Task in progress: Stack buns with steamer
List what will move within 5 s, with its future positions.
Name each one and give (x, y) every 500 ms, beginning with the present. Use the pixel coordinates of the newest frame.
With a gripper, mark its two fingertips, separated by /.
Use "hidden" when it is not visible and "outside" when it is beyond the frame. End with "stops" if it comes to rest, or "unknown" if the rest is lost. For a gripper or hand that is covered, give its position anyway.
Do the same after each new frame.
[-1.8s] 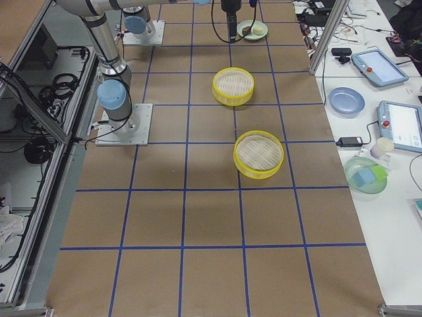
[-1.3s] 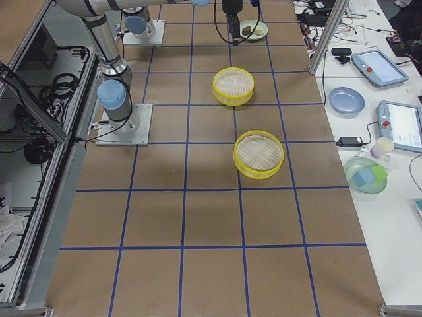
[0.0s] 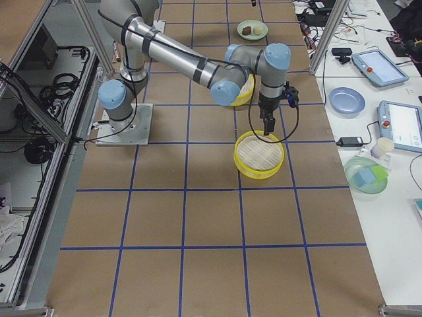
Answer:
yellow steamer tray: (258, 155) (258, 155) (258, 155) (258, 154) (258, 152) (258, 144) (258, 130) (258, 115) (257, 100) (250, 88) (244, 76)
robot's left gripper: (253, 1)/(254, 8) (258, 16)/(259, 23) (256, 28)/(257, 32) (258, 29)/(258, 30) (263, 26)/(263, 27) (258, 43)/(258, 43) (243, 64)/(243, 64) (231, 70)/(234, 73) (234, 59)/(241, 63) (245, 31)/(249, 37) (246, 15)/(248, 23)
robot's right gripper: (262, 119)/(266, 135) (266, 155)/(268, 173) (259, 168)/(260, 182) (258, 172)/(258, 175) (262, 171)/(262, 173) (264, 160)/(264, 162) (263, 144)/(263, 146) (260, 135)/(260, 136) (257, 115)/(256, 116) (246, 90)/(246, 91) (239, 79)/(239, 80)

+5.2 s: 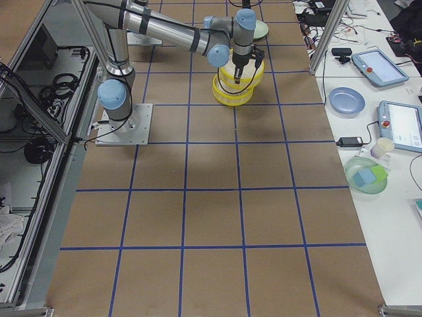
yellow steamer tray: (241, 71) (238, 75) (236, 77) stops
robot's left gripper: (245, 15)/(247, 23) (244, 19)/(248, 26) (245, 28)/(249, 33) (247, 33)/(249, 35) (250, 28)/(251, 29) (253, 22)/(254, 23) stops
robot's right gripper: (238, 82)/(237, 83) (234, 85)/(233, 86) (232, 86)/(232, 87) (230, 87)/(230, 88) (230, 87)/(229, 88) (230, 88)/(229, 89) (231, 87)/(231, 88) (232, 87)/(231, 88) (231, 88)/(231, 89) (231, 88)/(230, 90) (233, 84)/(231, 91)

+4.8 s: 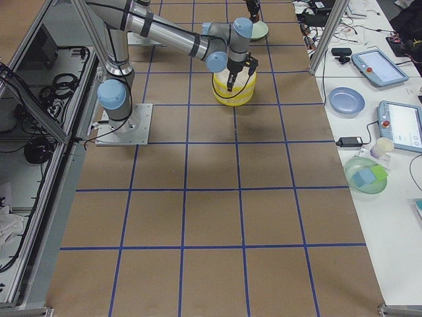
brown bun: hidden hidden hidden hidden hidden (246, 56) (245, 58) (244, 70) (242, 81) stops
robot's left gripper: (254, 22)/(254, 23) (254, 22)/(254, 23) (255, 26)/(256, 26) (255, 38)/(256, 38) (252, 49)/(253, 49) (244, 61)/(245, 61) (239, 61)/(247, 62) (236, 59)/(247, 60) (237, 48)/(245, 52) (243, 22)/(247, 28) outside/(242, 6)
robot's right gripper: (231, 86)/(230, 91) (239, 75)/(235, 87) (236, 48)/(233, 61) (230, 35)/(230, 49) stops

